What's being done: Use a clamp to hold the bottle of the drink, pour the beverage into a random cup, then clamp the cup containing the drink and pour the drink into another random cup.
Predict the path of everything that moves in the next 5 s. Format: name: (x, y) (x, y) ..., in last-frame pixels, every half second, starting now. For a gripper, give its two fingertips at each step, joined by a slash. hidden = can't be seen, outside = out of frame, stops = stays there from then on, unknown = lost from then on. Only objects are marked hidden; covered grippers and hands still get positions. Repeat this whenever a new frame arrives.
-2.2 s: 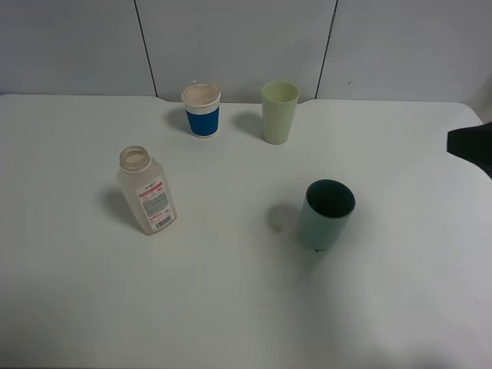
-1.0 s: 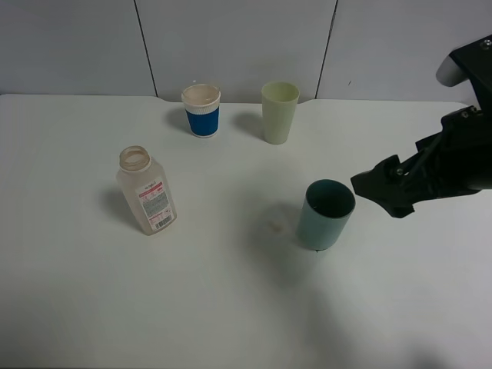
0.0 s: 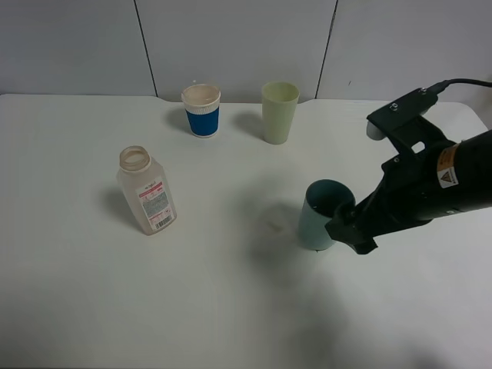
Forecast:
teal cup: (325, 214) (325, 214) (325, 214) (325, 214) (325, 214) (325, 214) (325, 214) (325, 214) (325, 214) (333, 210) (341, 198)
black robot gripper: (327, 230)/(326, 224) (317, 250)/(316, 245) (311, 267)/(310, 262) (306, 260)/(317, 251) (308, 250)/(341, 227) (310, 243)/(361, 207) (300, 244)/(350, 212) (295, 240)/(345, 209) (300, 235)/(343, 211) (308, 229)/(350, 209) (314, 216)/(358, 198)

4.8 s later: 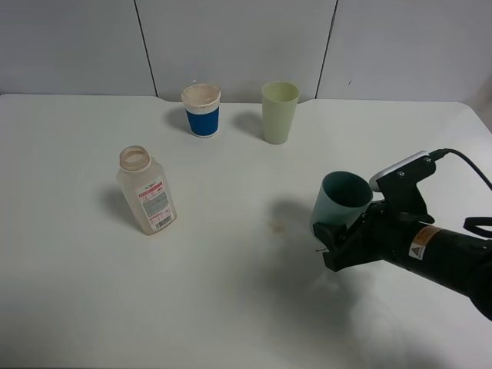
teal cup: (340, 207) (339, 176) (332, 143) (362, 119) (375, 90) (359, 67) (342, 60) (328, 58) (320, 56) (321, 54) (322, 51)
black robot gripper: (314, 225)/(357, 206) (312, 193)/(355, 177) (307, 159)/(347, 144) (339, 133)/(373, 118) (350, 100)/(382, 88) (334, 81)/(366, 67) (321, 79)/(351, 60) (310, 79)/(339, 56) (305, 79)/(332, 52) (308, 80)/(330, 46) (311, 79)/(330, 39)

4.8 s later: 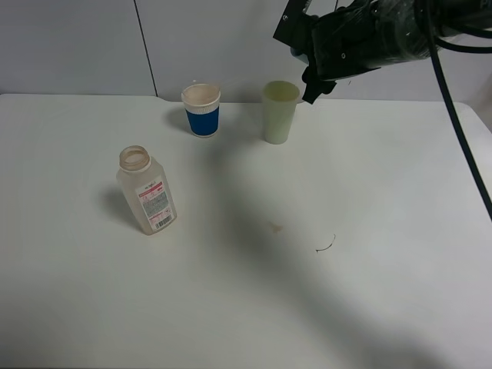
teal cup: (321, 52) (322, 50) (322, 47) (323, 44) (323, 43) (324, 40) (324, 39) (324, 37) (324, 36) (324, 36) (327, 40)
black robot gripper: (310, 79)/(330, 42) (312, 78)/(330, 36) (313, 76)/(331, 31) (315, 75)/(330, 26) (317, 75)/(329, 23) (320, 73)/(326, 20) (321, 72)/(324, 17) (323, 70)/(322, 15) (325, 69)/(319, 14) (326, 67)/(318, 14) (313, 65)/(334, 23)

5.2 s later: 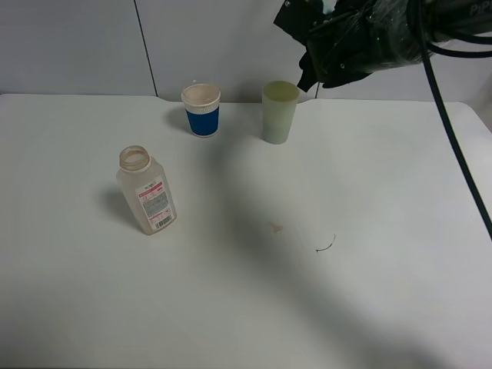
teal cup: (327, 41) (312, 16) (284, 17) (267, 52) (249, 87) (253, 121) (287, 157) (317, 183) (333, 201) (330, 212) (324, 213)
black robot gripper: (309, 64)/(339, 25) (293, 39)/(326, 12) (261, 32)/(298, 17) (246, 73)/(284, 54) (230, 115)/(270, 91) (233, 150)/(275, 125) (264, 182)/(308, 158) (292, 205)/(337, 182) (308, 220)/(353, 199) (306, 230)/(349, 210) (301, 231)/(343, 211)

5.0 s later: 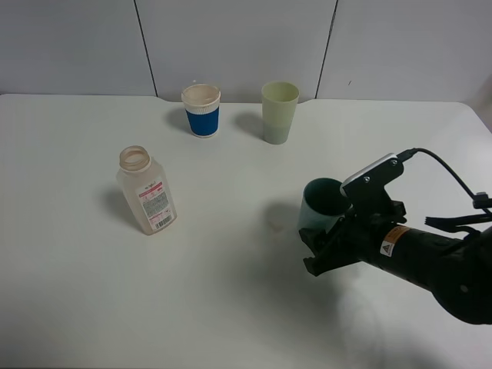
black robot gripper: (301, 231)/(343, 211) (300, 232)/(343, 211) (294, 236)/(347, 205) (294, 228)/(350, 195) (297, 213)/(356, 181) (304, 178)/(366, 150) (318, 130)/(382, 109) (341, 105)/(400, 92) outside outside outside

